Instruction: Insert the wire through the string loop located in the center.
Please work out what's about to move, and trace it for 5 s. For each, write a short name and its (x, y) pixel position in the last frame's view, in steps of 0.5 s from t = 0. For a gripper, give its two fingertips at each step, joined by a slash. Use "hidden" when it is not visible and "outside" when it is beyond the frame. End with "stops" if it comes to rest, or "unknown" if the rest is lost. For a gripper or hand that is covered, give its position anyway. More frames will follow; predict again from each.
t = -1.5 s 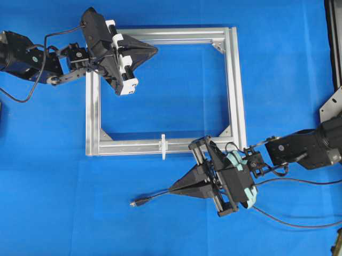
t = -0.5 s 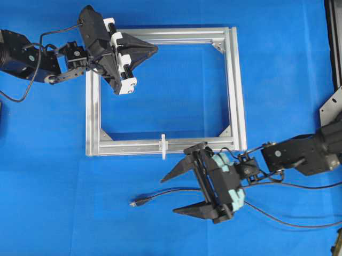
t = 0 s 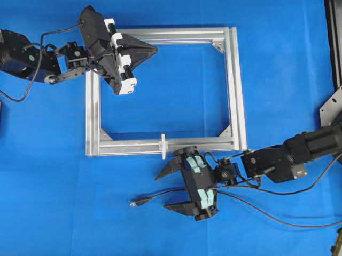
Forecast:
black wire with USB plug: (236, 198) (236, 197) (237, 196) (237, 195) (238, 194) (238, 194) (238, 194) (240, 192) (243, 190) (257, 178) (256, 168)
robot's left gripper: (154, 52)/(155, 55) (154, 53)/(155, 55) (153, 53)/(154, 56) (151, 54)/(152, 57) (151, 55)/(152, 57) (151, 55)/(152, 57) (150, 55)/(151, 57) (149, 56)/(150, 58) stops
robot's right gripper: (163, 211)/(155, 180) (159, 202)/(156, 190) (157, 196)/(157, 195) (162, 195)/(162, 194) (164, 195)/(164, 194) (164, 195)/(164, 194) (164, 195)/(164, 194) (164, 195)/(164, 194) (171, 193)/(170, 192) (203, 180)/(202, 179) (200, 168)/(200, 167)

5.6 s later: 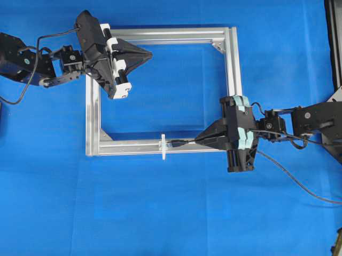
black wire with USB plug: (253, 151) (253, 151) (253, 151) (253, 151) (253, 151) (248, 153) (238, 159) stops
robot's left gripper: (149, 58)/(149, 60) (148, 58)/(149, 60) (148, 58)/(149, 61) (148, 58)/(149, 61) (148, 58)/(149, 61) (148, 58)/(149, 60) (148, 58)/(149, 60) (147, 61)/(147, 63) (146, 61)/(147, 63) (149, 80)/(150, 83) (138, 136)/(138, 139)
robot's right gripper: (196, 142)/(196, 141) (196, 142)/(196, 141) (196, 142)/(196, 141) (196, 142)/(196, 141) (196, 142)/(196, 141) (186, 143)/(186, 142) (167, 146)/(167, 145) stops

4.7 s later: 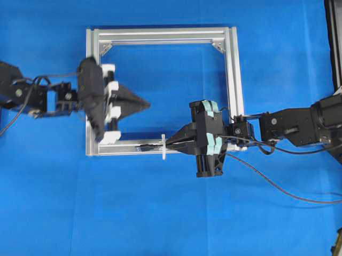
black wire with USB plug: (237, 159) (237, 159) (237, 159) (237, 159) (237, 159) (237, 159) (237, 159) (237, 159) (236, 159) (232, 162) (216, 172)
robot's left gripper: (145, 107)/(145, 109) (136, 142)/(136, 144) (142, 127)/(137, 159) (145, 127)/(140, 164) (146, 131)/(141, 166) (146, 131)/(142, 166) (146, 131)/(142, 166) (145, 141)/(143, 155) (145, 145)/(144, 150) (145, 145)/(144, 151) (103, 138)/(103, 143)
robot's right gripper: (165, 146)/(165, 145) (165, 146)/(165, 145) (165, 146)/(165, 145) (165, 146)/(165, 145) (165, 146)/(165, 145) (165, 146)/(165, 145) (165, 146)/(165, 145) (165, 146)/(165, 145) (165, 146)/(165, 145) (167, 164)/(166, 129) (171, 164)/(170, 128)

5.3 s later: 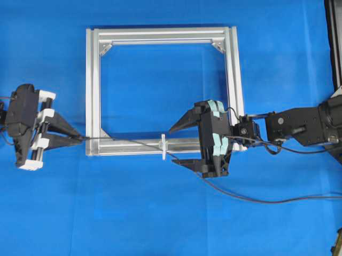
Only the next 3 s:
robot's left gripper: (77, 137)/(76, 142) (72, 135)/(69, 149) (74, 126)/(68, 158) (77, 123)/(71, 157) (80, 121)/(74, 156) stops
robot's right gripper: (171, 165)/(170, 129) (170, 166)/(169, 130) (170, 166)/(169, 130) (178, 164)/(176, 126) (182, 163)/(179, 124) stops

